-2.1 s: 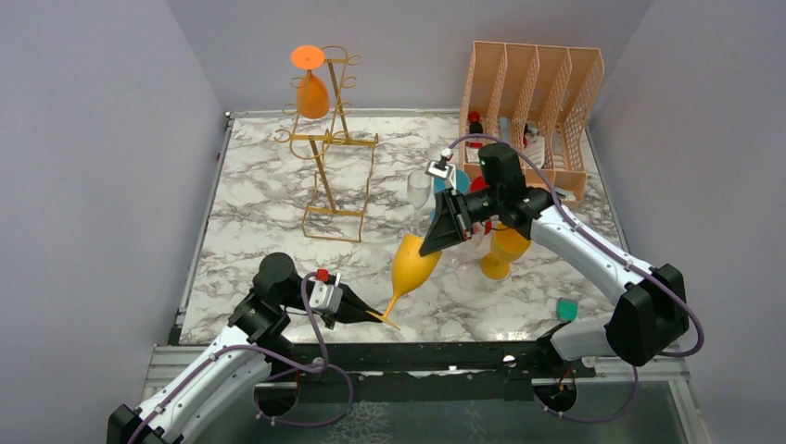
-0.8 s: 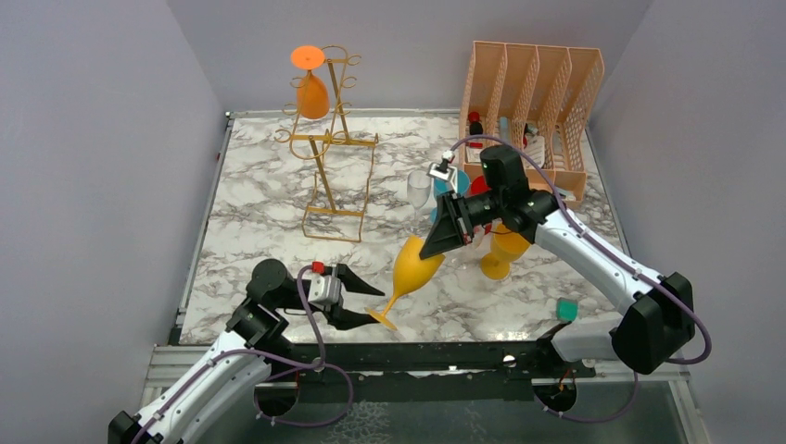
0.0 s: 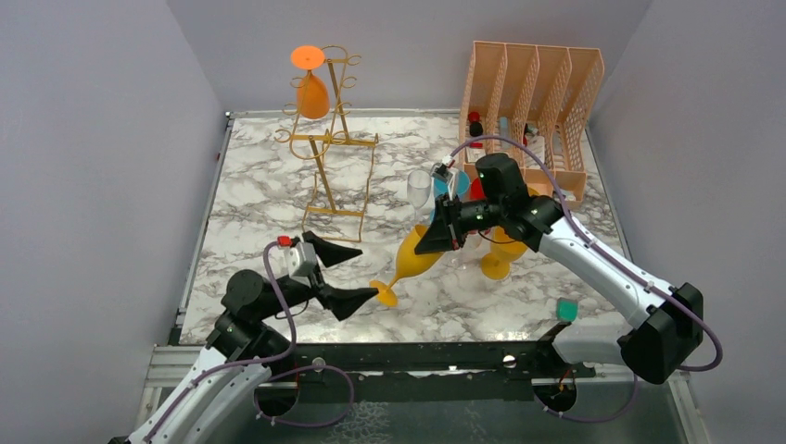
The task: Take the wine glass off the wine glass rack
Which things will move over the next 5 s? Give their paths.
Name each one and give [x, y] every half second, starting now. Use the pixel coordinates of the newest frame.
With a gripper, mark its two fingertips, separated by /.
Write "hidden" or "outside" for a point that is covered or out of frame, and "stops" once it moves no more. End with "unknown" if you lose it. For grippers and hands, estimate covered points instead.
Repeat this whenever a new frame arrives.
yellow wine glass: [411, 260] [420, 253] [429, 244] [429, 244] [422, 241] [429, 239] stops
robot's left gripper: [363, 251]/[378, 287] [357, 243]/[382, 263] [341, 236]/[369, 256] [334, 235]/[364, 255] [335, 235]/[365, 255] [335, 235]/[365, 255] [336, 235]/[365, 255] [336, 236]/[366, 255] [336, 236]/[366, 254] [328, 248]/[359, 249] [289, 248]/[318, 232]
robot's right gripper: [415, 250]/[416, 249] [418, 253]/[418, 252] [427, 242]/[428, 242] [424, 245]/[424, 245] [413, 246]/[414, 245] [418, 244]/[419, 243] [418, 246]/[420, 243] [419, 246]/[421, 243] [419, 238]/[424, 232] [413, 241]/[422, 232] [414, 241]/[441, 219]

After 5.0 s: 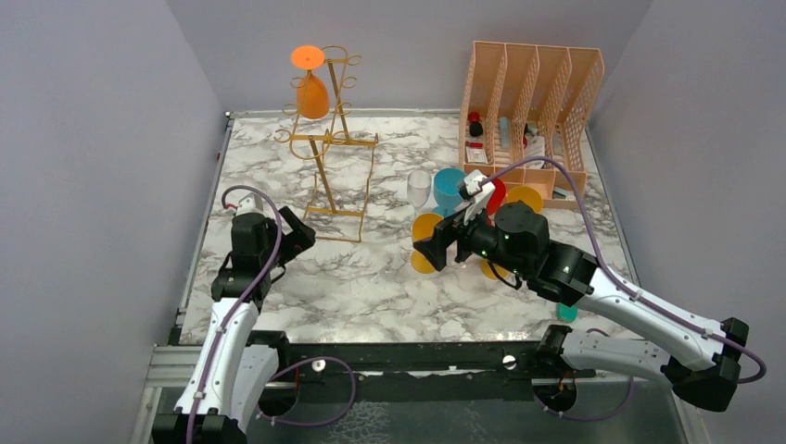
orange wine glass: [311, 85] [311, 85] [311, 85] [311, 85] [311, 85] [311, 85] [309, 84] [305, 83] [301, 83] [291, 74] [289, 70]
robot's left gripper: [285, 246]/[314, 230] [259, 216]/[285, 195] [222, 117]/[247, 100] [263, 75]/[276, 62] [276, 51]/[286, 41] [297, 59]/[301, 53] [294, 56]/[297, 53] [292, 55]/[295, 53] [291, 56]/[293, 53] [290, 49]/[291, 48] [286, 45]/[286, 45]

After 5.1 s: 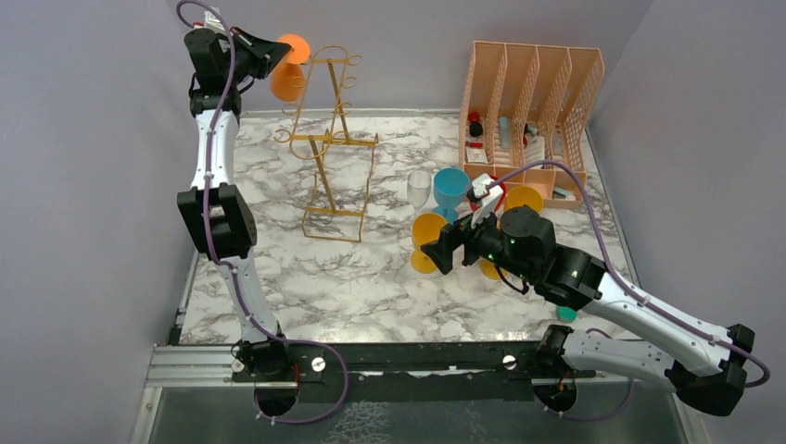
orange wine glass: [289, 70] [288, 67] [270, 85] [244, 127] [246, 176] [273, 223] [321, 250] [358, 268] [368, 269] stops
robot's left gripper: [286, 45]/[286, 45] [280, 41]/[280, 41] [263, 50]/[263, 50] [246, 98]/[246, 98] [241, 159]/[241, 159] [288, 199]/[288, 199] [337, 244]/[337, 244] [363, 268]/[363, 268] [373, 271]/[373, 271] [371, 277]/[371, 279] [366, 283]/[368, 291]
robot's right gripper: [423, 244]/[453, 222] [423, 245]/[453, 222] [426, 244]/[456, 221] [427, 243]/[457, 220] [422, 243]/[451, 221] [416, 244]/[444, 223] [410, 246]/[437, 226] [397, 266]/[414, 248] [383, 280]/[388, 272] [378, 280]/[379, 280] [376, 277]/[376, 276]

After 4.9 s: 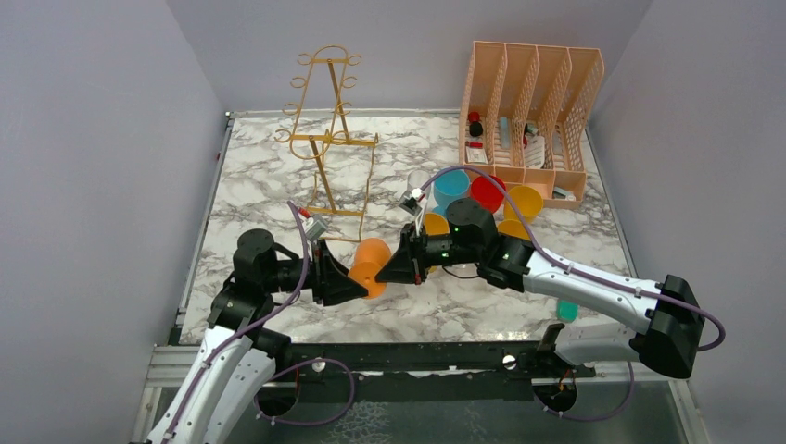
orange wine glass: [371, 267] [366, 259] [360, 245] [366, 240] [374, 241] [381, 244] [384, 248] [386, 249] [388, 253] [392, 262] [407, 271]
robot's left gripper: [366, 282]/[369, 290] [369, 282]/[369, 282] [366, 279]/[366, 279] [368, 279]/[368, 279] [371, 288]/[371, 288] [373, 293]/[373, 293] [373, 296]/[373, 296] [373, 296]/[373, 296] [373, 291]/[372, 301] [370, 280]/[368, 309] [350, 245]/[366, 285]
robot's right gripper: [376, 277]/[376, 277] [375, 274]/[375, 273] [379, 266]/[385, 257] [402, 211]/[412, 206] [392, 208]/[404, 198] [381, 214]/[389, 204] [381, 223]/[382, 221] [384, 222]/[384, 222] [388, 227]/[388, 226] [396, 241]/[396, 241] [408, 259]/[408, 259]

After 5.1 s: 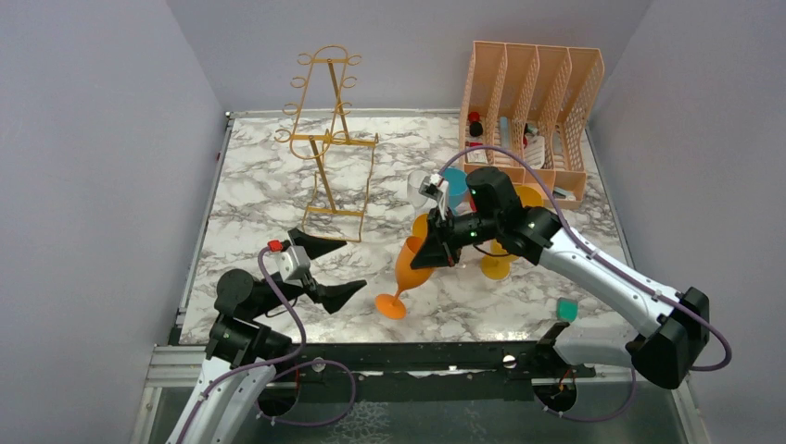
orange wine glass: [409, 272] [435, 264] [458, 262] [463, 263] [464, 268] stops
robot's left gripper: [348, 242]/[366, 280] [334, 233]/[360, 260] [330, 234]/[357, 257] [327, 232]/[356, 255] stops
robot's right gripper: [411, 263]/[412, 263] [437, 263]/[437, 263] [453, 260]/[453, 260] [454, 262]/[455, 261] [452, 266]/[453, 265] [452, 266]/[453, 265] [451, 271]/[452, 270] [448, 269]/[452, 267] stops

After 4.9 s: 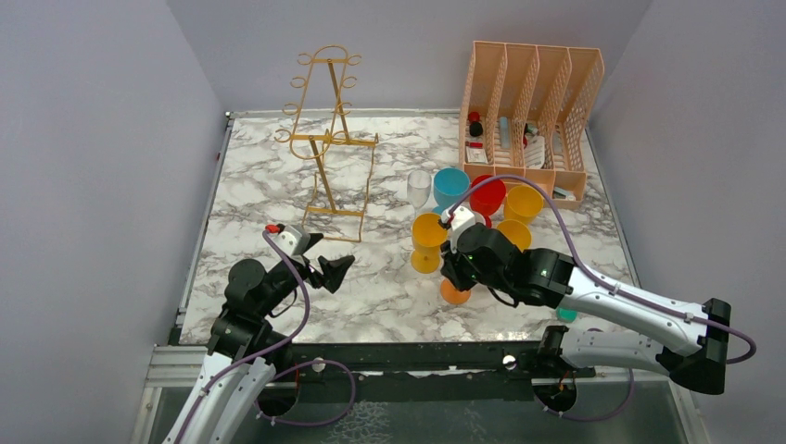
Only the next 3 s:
robot's left gripper: [323, 234]/[353, 255] [323, 234]/[353, 254] [315, 229]/[347, 241] [292, 228]/[328, 227] [263, 225]/[302, 216] [216, 186]/[258, 169] [202, 170]/[248, 155]
robot's right gripper: [442, 269]/[445, 267] [440, 264]/[446, 260] [425, 223]/[451, 207] [449, 181]/[488, 167] [507, 152]/[543, 156] [517, 138]/[557, 137] [521, 138]/[564, 133]

